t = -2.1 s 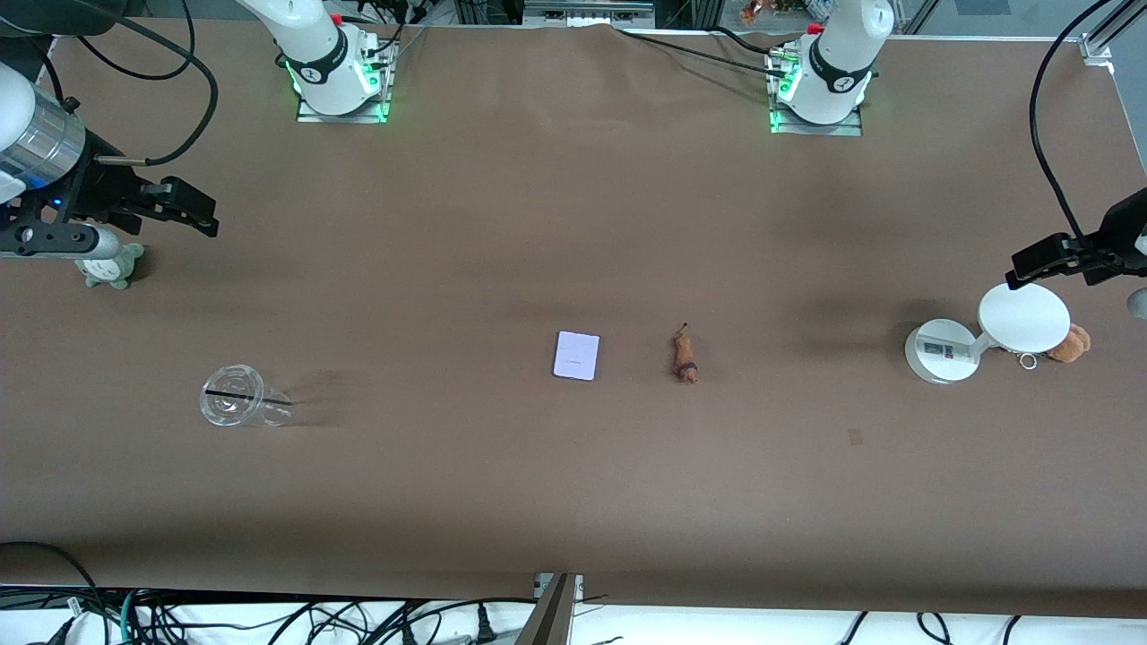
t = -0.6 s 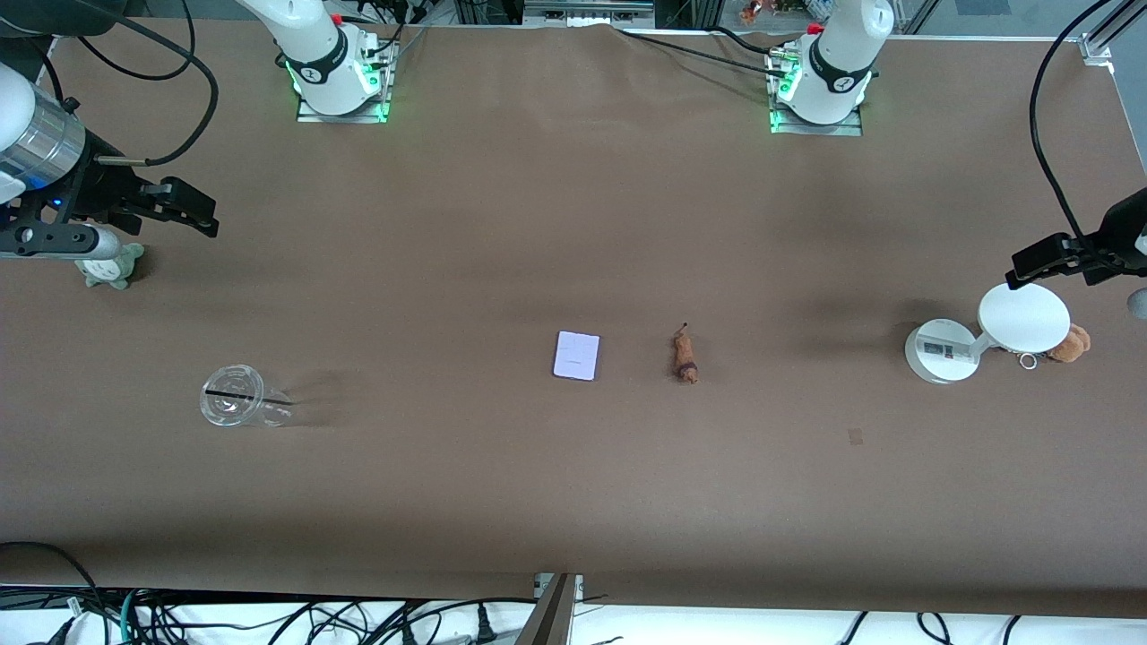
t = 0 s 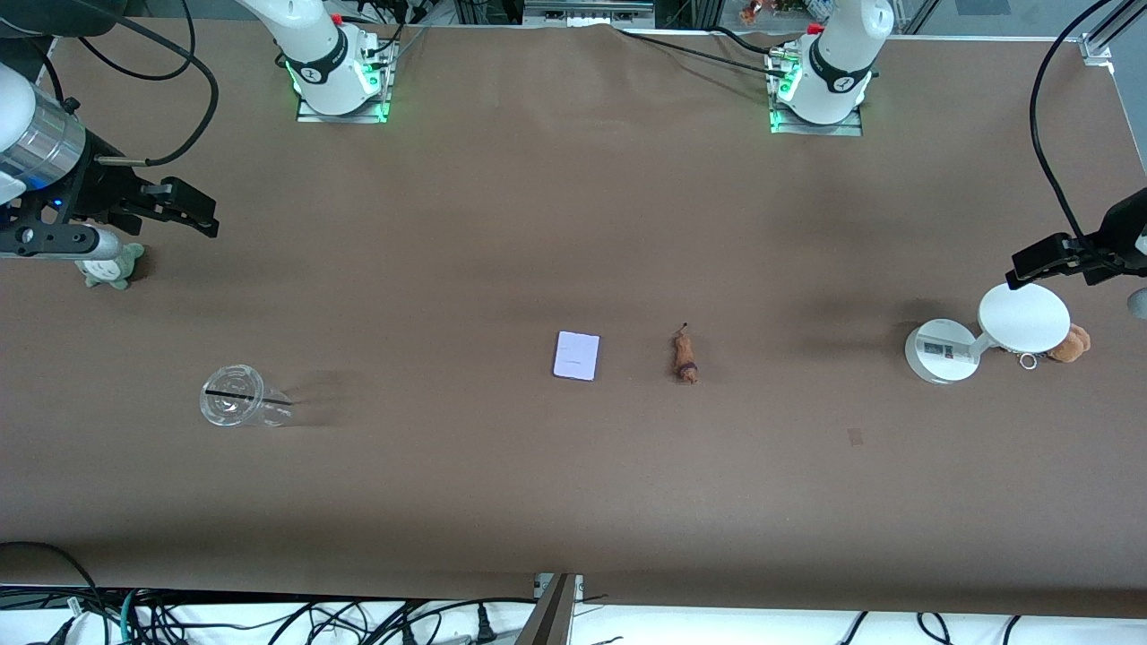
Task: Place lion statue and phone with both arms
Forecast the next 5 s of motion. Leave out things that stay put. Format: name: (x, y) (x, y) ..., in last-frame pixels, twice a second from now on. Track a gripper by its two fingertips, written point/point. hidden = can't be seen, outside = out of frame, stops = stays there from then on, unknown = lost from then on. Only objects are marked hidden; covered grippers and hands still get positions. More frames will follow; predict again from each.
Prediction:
brown lion statue: (685, 357) (685, 357) (685, 357) (685, 357) (685, 357) (685, 357) hidden hidden hidden hidden (891, 357)
robot's left gripper: (1011, 282)/(1083, 278) (1010, 283)/(1082, 278) (985, 292)/(1054, 289) (899, 323)/(963, 320) (774, 369)/(831, 363) (678, 378)/(729, 371) (663, 370)/(711, 366) (663, 363)/(703, 361) (690, 369)/(709, 367) (794, 379)/(814, 377) (866, 365)/(885, 364)
robot's right gripper: (143, 229)/(213, 231) (143, 229)/(213, 231) (143, 229)/(213, 231) (141, 230)/(211, 232) (142, 229)/(212, 231) (145, 228)/(215, 230) (167, 236)/(233, 238) (210, 250)/(273, 249) (249, 263)/(311, 259) (319, 292)/(378, 296) (452, 323)/(505, 333)

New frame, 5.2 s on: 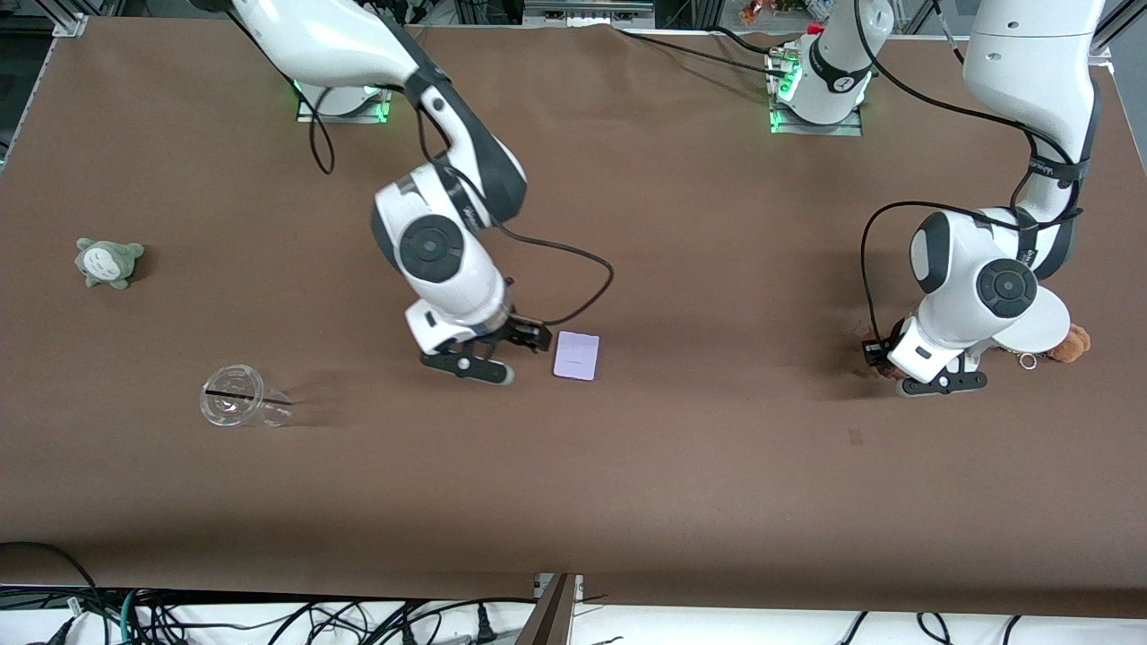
lavender folded phone: (575, 355) (575, 355) (575, 355) (575, 355) (576, 355) (579, 360) (552, 372) (480, 387) (409, 403) (398, 402) (393, 403)
robot's left gripper: (871, 361)/(890, 360) (889, 360)/(908, 359) (886, 360)/(905, 359) (877, 364)/(915, 360) (868, 367)/(920, 365) (926, 349)/(989, 347) (1008, 266)/(1078, 261) (1003, 250)/(1071, 244) (997, 256)/(1065, 250) stops
robot's right gripper: (483, 335)/(534, 347) (527, 347)/(574, 360) (542, 350)/(586, 364) (553, 352)/(596, 366) (557, 352)/(600, 364) (561, 355)/(598, 364) (526, 371)/(566, 378) (435, 403)/(478, 401) (374, 407)/(415, 403) (377, 405)/(416, 401) (361, 405)/(408, 402)

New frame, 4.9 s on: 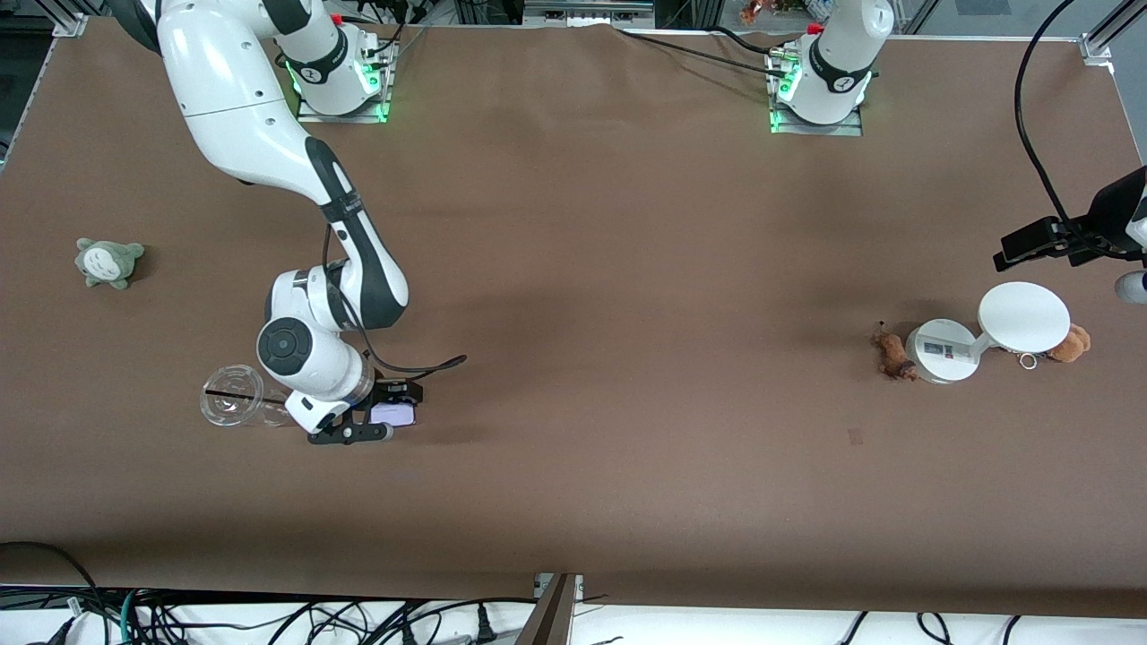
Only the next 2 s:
robot's right gripper: (365, 405)/(411, 402) (317, 406)/(366, 406) (273, 362)/(328, 362) (202, 285)/(263, 287) (169, 245)/(231, 248)

